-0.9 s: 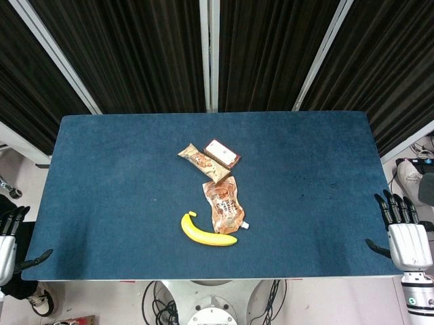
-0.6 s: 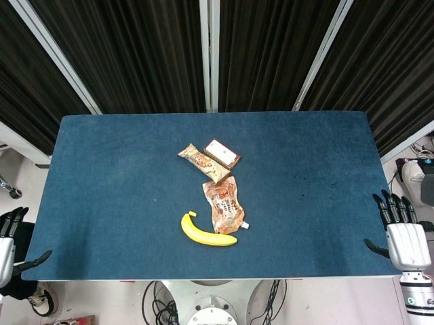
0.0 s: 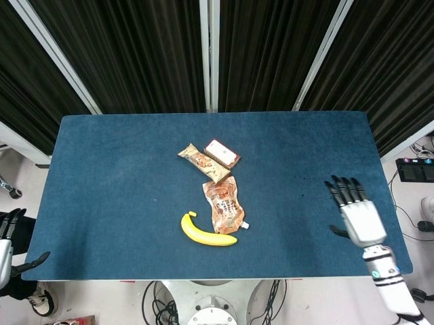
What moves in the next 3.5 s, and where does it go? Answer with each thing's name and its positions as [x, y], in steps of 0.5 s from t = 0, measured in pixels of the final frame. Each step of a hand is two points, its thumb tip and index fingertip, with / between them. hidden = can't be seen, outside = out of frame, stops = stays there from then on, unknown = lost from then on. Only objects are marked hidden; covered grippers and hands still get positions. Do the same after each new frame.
brown spouted pouch: [224, 205] [224, 205] [224, 205] [220, 205] [217, 204] [222, 206] [229, 206] [232, 200]
left robot hand: [50, 252]/[26, 209] [50, 251]/[26, 209] [45, 254]/[21, 211] [42, 255]/[17, 213] [40, 255]/[14, 214] stops
right robot hand: [330, 226]/[325, 181] [270, 223]/[251, 188] [243, 219]/[224, 193] [226, 219]/[206, 199] [219, 215]/[203, 201] [220, 211]/[210, 202] [227, 207]/[220, 197] [231, 201]/[224, 191]

